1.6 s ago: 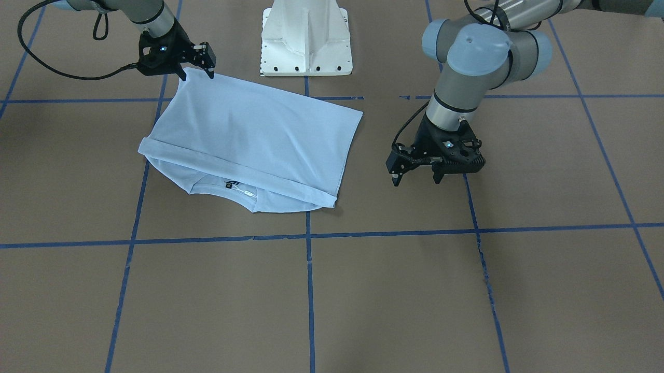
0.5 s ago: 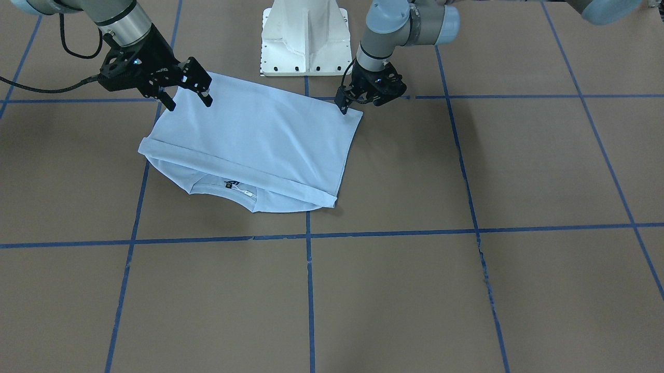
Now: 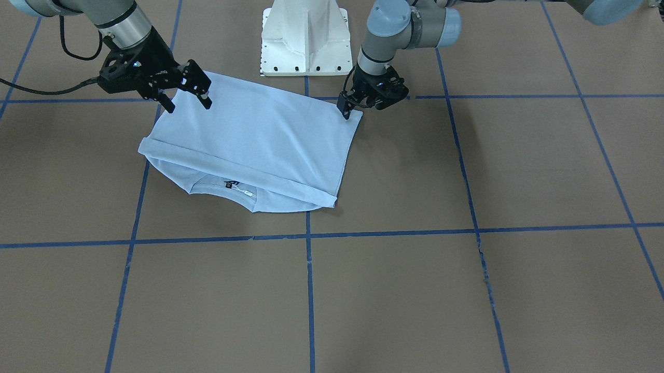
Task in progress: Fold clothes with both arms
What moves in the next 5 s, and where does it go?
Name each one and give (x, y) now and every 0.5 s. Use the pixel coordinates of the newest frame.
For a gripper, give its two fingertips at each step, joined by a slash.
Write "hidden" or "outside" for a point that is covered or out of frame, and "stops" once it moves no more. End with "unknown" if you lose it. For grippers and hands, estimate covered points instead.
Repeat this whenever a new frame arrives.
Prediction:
light blue T-shirt: (252, 145) (252, 145) (252, 145) (253, 147) (254, 148) (276, 167) (290, 186) (301, 205) (312, 222) stops
robot's left gripper: (367, 106)/(345, 117) (365, 107)/(345, 117) (361, 111)/(348, 117) (355, 117)/(355, 117) (366, 133)/(366, 133) (387, 184)/(387, 184) (412, 242)/(412, 243) (381, 295)/(381, 295) (380, 312)/(373, 314) (425, 318)/(389, 327) (456, 272)/(419, 278)
robot's right gripper: (209, 108)/(175, 112) (208, 110)/(174, 113) (208, 110)/(174, 114) (208, 110)/(174, 113) (207, 110)/(173, 114) (206, 111)/(172, 114) (206, 114)/(172, 116) (205, 116)/(171, 119) (204, 118)/(170, 120) (212, 125)/(178, 127) (249, 137)/(213, 137)

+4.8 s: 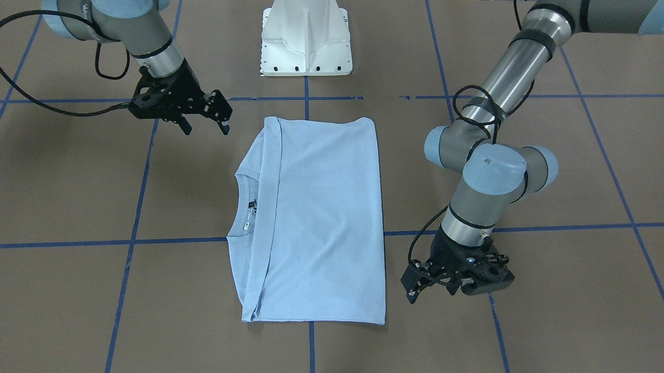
light blue T-shirt: (312, 222) (312, 222) (312, 222) (312, 222) (312, 222) (312, 222) (312, 222) (310, 221) (304, 218) (297, 216) (296, 216)
robot's left gripper: (446, 294)/(409, 302) (459, 251)/(423, 255) (456, 233)/(421, 236) (452, 230)/(417, 232) stops
robot's right gripper: (226, 133)/(191, 133) (280, 136)/(243, 138) (298, 122)/(265, 131) (290, 122)/(267, 131) (285, 123)/(274, 129) (281, 125)/(274, 129) (274, 130)/(274, 131) (248, 134)/(247, 134) (221, 122)/(219, 122) (235, 134)/(209, 139) (252, 163)/(215, 169)

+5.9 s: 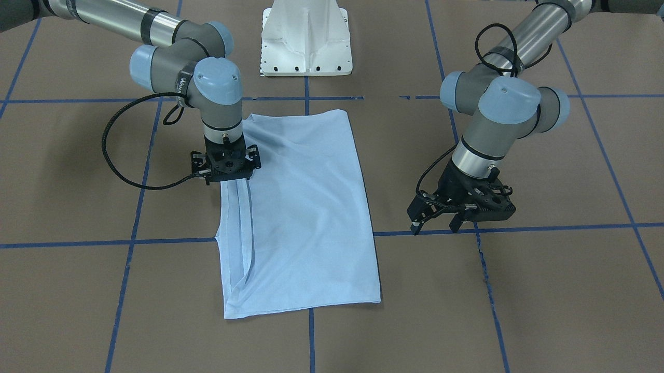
robot's left gripper: (450, 230)/(415, 232) (449, 230)/(413, 232) (447, 230)/(411, 231) (441, 223)/(406, 225) (409, 191)/(379, 196) (409, 176)/(380, 179) (410, 174)/(381, 177) (410, 174)/(381, 177) (410, 174)/(380, 177) (410, 169)/(381, 173) (386, 123)/(361, 133)
robot's right gripper: (246, 178)/(210, 183) (241, 181)/(204, 187) (216, 192)/(177, 199) (230, 189)/(191, 198) (248, 184)/(209, 194) (258, 219)/(219, 229) (253, 244)/(214, 254) (243, 253)/(204, 262) (226, 263)/(185, 273) (228, 261)/(187, 272) (232, 214)/(193, 224)

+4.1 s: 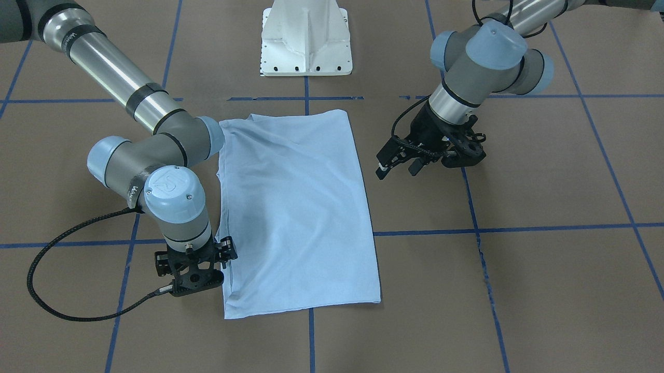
robot's left gripper: (410, 174)/(380, 177) (408, 161)/(380, 165) (378, 116)/(353, 126) (357, 105)/(333, 119) (352, 110)/(330, 123) (350, 107)/(330, 119) (350, 109)/(333, 120) (348, 111)/(334, 120) (342, 115)/(340, 116) (342, 111)/(341, 112) (343, 107)/(342, 108)
robot's right gripper: (223, 265)/(182, 275) (231, 254)/(189, 266) (233, 205)/(194, 215) (241, 186)/(203, 193) (242, 186)/(204, 193) (241, 186)/(204, 194) (242, 187)/(204, 194) (241, 188)/(203, 195) (240, 188)/(203, 195) (244, 185)/(207, 190) (266, 149)/(233, 147)

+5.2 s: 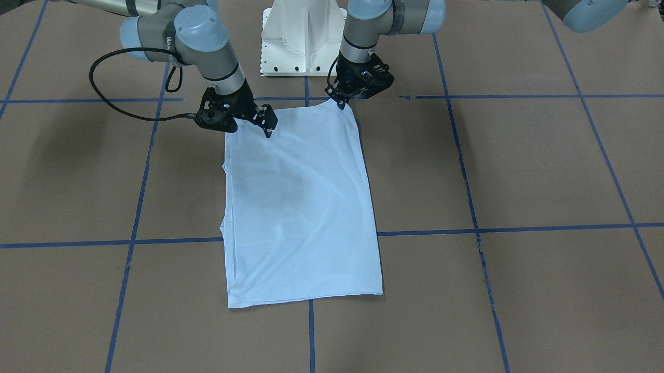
light blue T-shirt: (299, 206) (299, 206) (300, 205) (300, 204) (300, 204) (300, 204) (299, 203) (299, 202) (303, 191) (309, 179) (314, 167)
robot's left gripper: (342, 107)/(341, 107) (339, 104)/(337, 104) (338, 103)/(337, 104) (338, 103)/(336, 103) (338, 103)/(337, 104) (338, 103)/(337, 104) (338, 103)/(337, 104) (338, 103)/(337, 104) (338, 103)/(337, 104) (343, 89)/(342, 89) (344, 61)/(343, 61)
robot's right gripper: (268, 136)/(236, 131) (266, 127)/(235, 120) (263, 126)/(233, 117) (259, 120)/(230, 111) (262, 116)/(233, 107) (261, 118)/(234, 109) (255, 120)/(239, 115) (250, 120)/(247, 118) (254, 120)/(252, 120) (259, 109)/(257, 109) (267, 83)/(266, 82)

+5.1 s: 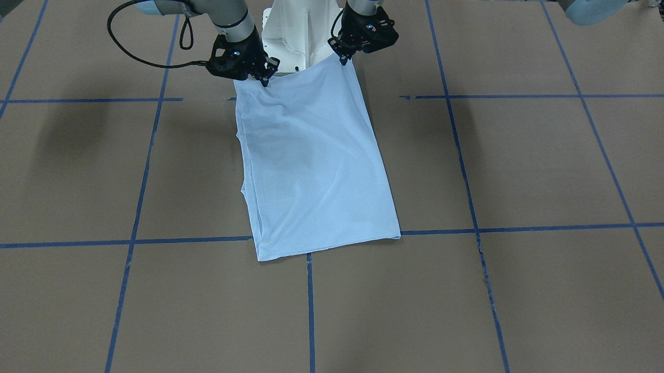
light blue T-shirt: (314, 166) (317, 177) (321, 188) (324, 199) (321, 200) stops
robot's left gripper: (344, 60)/(343, 61) (353, 84)/(352, 85) (367, 126)/(365, 127) (385, 178)/(383, 180) (418, 244)/(400, 254) (431, 241)/(399, 255) (485, 240)/(450, 249) (627, 242)/(583, 243) outside outside outside
robot's right gripper: (268, 83)/(266, 82) (270, 114)/(268, 114) (283, 155)/(281, 155) (292, 207)/(291, 206) (281, 260)/(260, 253) (288, 258)/(248, 248) (269, 236)/(224, 234) (123, 256)/(68, 262) outside outside outside

